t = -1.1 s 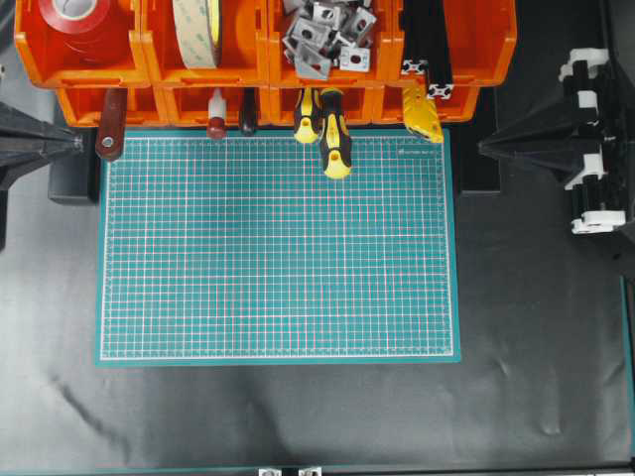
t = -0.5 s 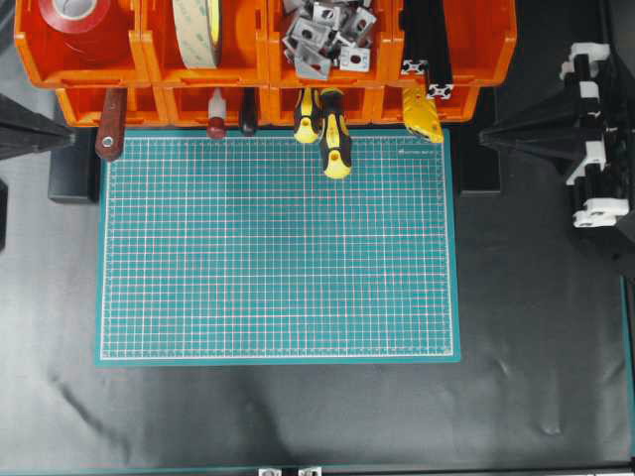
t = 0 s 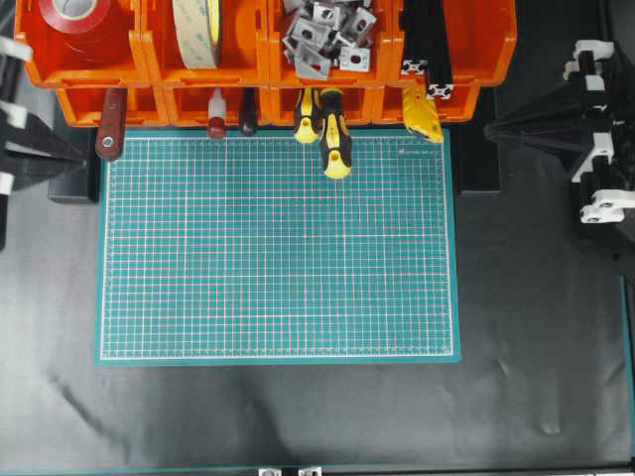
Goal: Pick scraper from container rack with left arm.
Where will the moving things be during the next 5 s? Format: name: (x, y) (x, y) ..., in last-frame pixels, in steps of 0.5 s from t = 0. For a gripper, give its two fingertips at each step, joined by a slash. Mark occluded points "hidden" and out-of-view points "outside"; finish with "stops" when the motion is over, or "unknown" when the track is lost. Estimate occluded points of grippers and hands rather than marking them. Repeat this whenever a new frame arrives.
scraper with wooden handle: (117, 77) (117, 77) (117, 77) (117, 77) (117, 77) (118, 77) (119, 78) (119, 96) (132, 169) (221, 260) (286, 254)
robot's left gripper: (83, 154)/(82, 161) (56, 142)/(59, 149) (92, 179)/(94, 184) (105, 146)/(113, 188) (112, 114)/(122, 182) (113, 107)/(123, 175) (114, 127)/(118, 154) (109, 147)/(114, 171) (65, 208)/(68, 230) (184, 347)/(177, 361) (277, 278)/(266, 291)
robot's right gripper: (489, 131)/(488, 120) (490, 131)/(489, 120) (488, 131)/(487, 120) (485, 136)/(485, 126) (481, 140)/(481, 129) (481, 139)/(481, 129) (482, 141)/(481, 131) (485, 142)/(484, 132) (492, 144)/(491, 133) (501, 159)/(500, 150) (530, 151)/(528, 141)

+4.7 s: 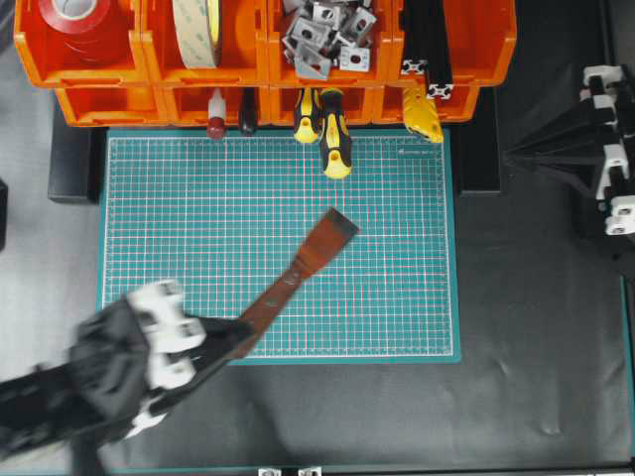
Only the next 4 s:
scraper with wooden handle: (289, 285) (284, 234) (282, 228) (281, 238) (280, 247) (279, 255) stops
robot's left gripper: (246, 329)/(237, 343) (271, 255)/(261, 267) (271, 247)/(261, 260) (285, 237)/(259, 277) (259, 235)/(256, 308) (222, 248)/(236, 319) (123, 192)/(128, 274) (12, 117)/(4, 205) (8, 118)/outside
robot's right gripper: (509, 157)/(507, 148) (532, 150)/(530, 140) (532, 147)/(530, 137) (531, 148)/(529, 138) (529, 138)/(528, 128) (525, 137)/(524, 127) (527, 137)/(526, 127) (530, 132)/(529, 122) (531, 133)/(529, 123)

